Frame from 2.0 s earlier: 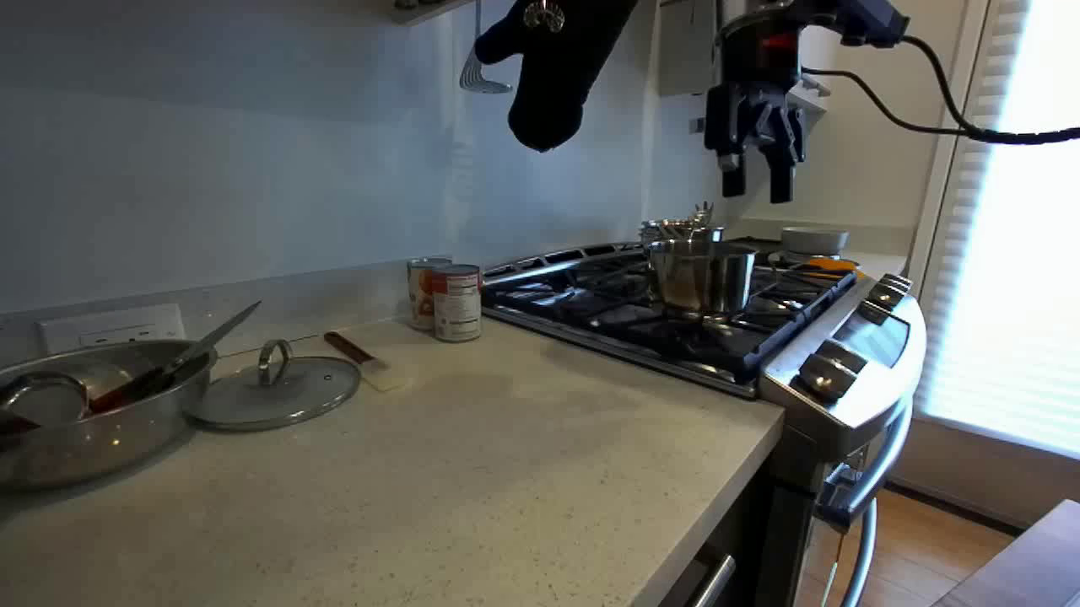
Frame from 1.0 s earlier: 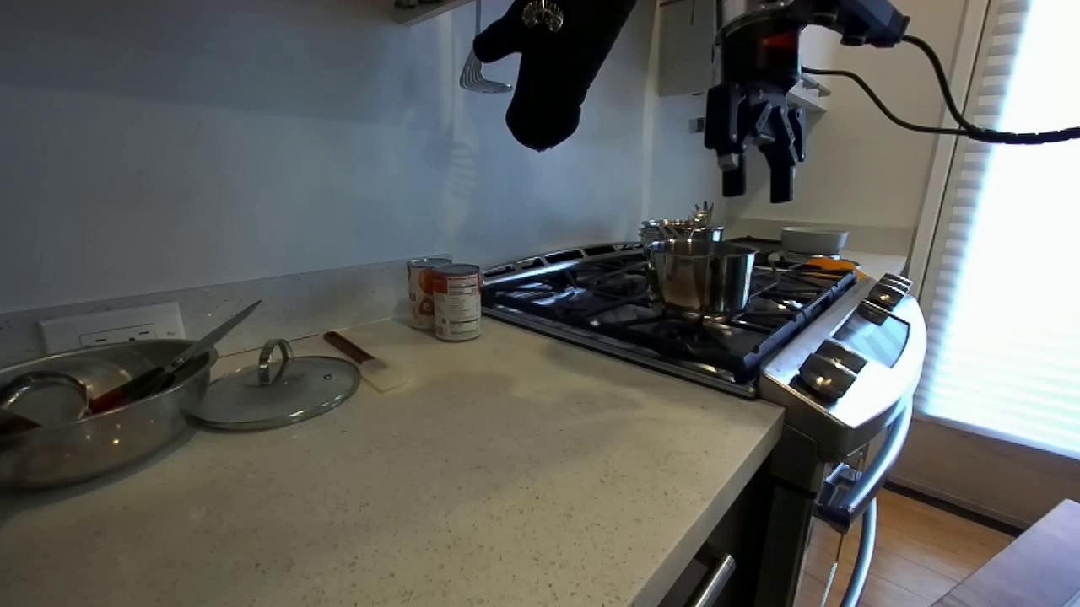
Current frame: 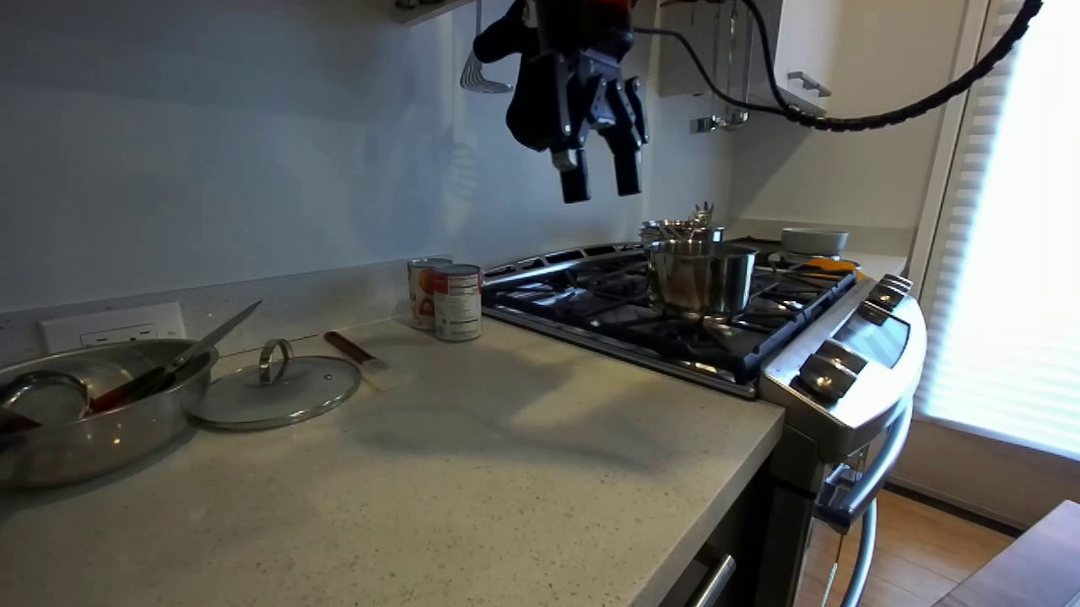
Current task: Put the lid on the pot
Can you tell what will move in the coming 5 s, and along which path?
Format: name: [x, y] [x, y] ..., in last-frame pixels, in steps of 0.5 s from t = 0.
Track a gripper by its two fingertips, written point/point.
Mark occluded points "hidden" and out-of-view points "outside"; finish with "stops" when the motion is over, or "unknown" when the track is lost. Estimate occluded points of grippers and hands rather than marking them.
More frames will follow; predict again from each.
gripper: [627, 195]/[580, 203] [572, 217]/[517, 235] [568, 213]/[513, 229] [484, 277]/[410, 294] [449, 314]/[375, 338] [422, 299]/[349, 327] [417, 296]/[344, 323] [372, 316]/[295, 333] [334, 336]/[253, 348] [323, 350]/[239, 356] [330, 351]/[249, 352]

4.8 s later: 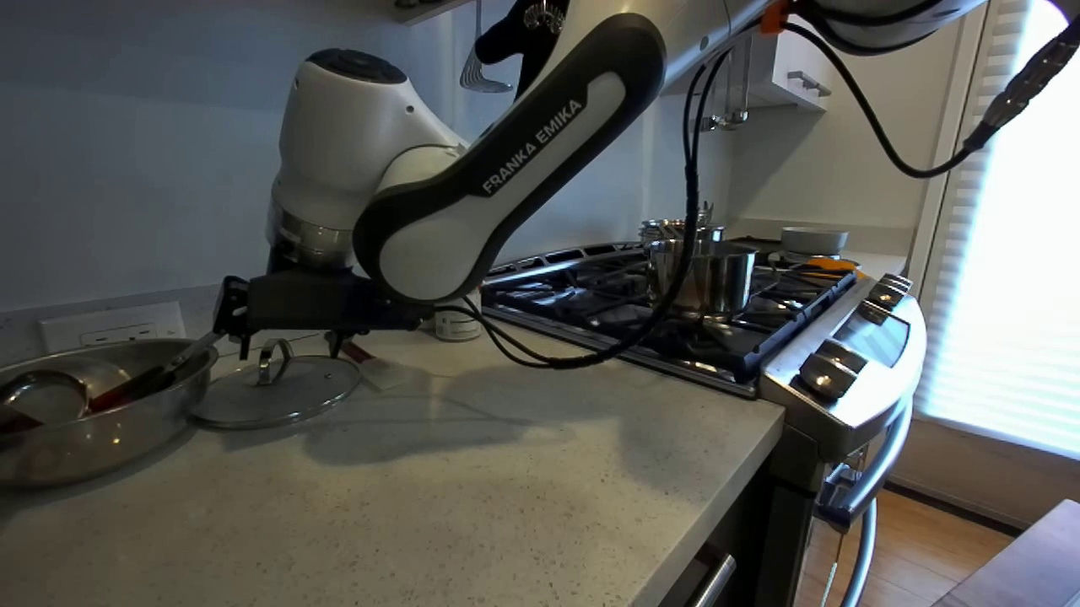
glass pot lid: [273, 390] [275, 391] [278, 392] [279, 395] [280, 400] [304, 394] [344, 381] [450, 328] [564, 271] [609, 256] [643, 244]
gripper: [329, 349]/[247, 352] [319, 355]/[257, 356] [283, 352]/[268, 352] [280, 355]/[266, 355] [282, 357]/[269, 358] [290, 359]/[276, 359] [345, 341]/[332, 340] [452, 285]/[440, 282] [563, 230]/[551, 228] [639, 204]/[627, 201] [642, 206]/[630, 203]

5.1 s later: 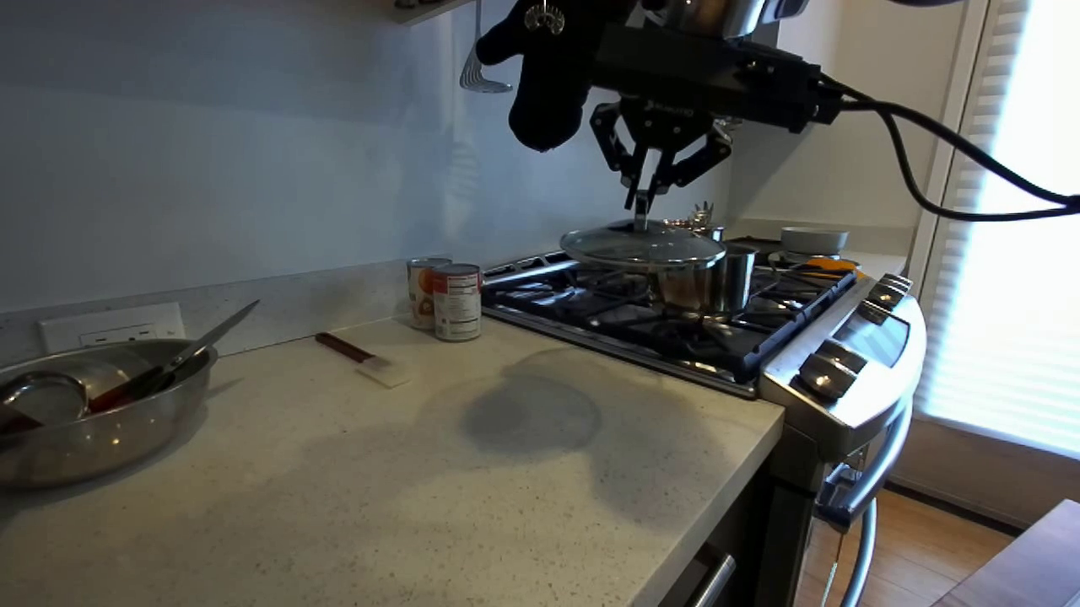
glass pot lid: [643, 244] [657, 230] [688, 216] [719, 204] [720, 204] [705, 211] [696, 227] [697, 233] [700, 237] stops
gripper: [642, 206]/[630, 203] [657, 196]/[646, 194] [693, 187]/[683, 184] [723, 179]/[714, 176] [727, 178]/[718, 175] [708, 186]/[700, 184] [698, 203]/[690, 200] [700, 210]/[693, 207] [705, 212]/[698, 209] stops

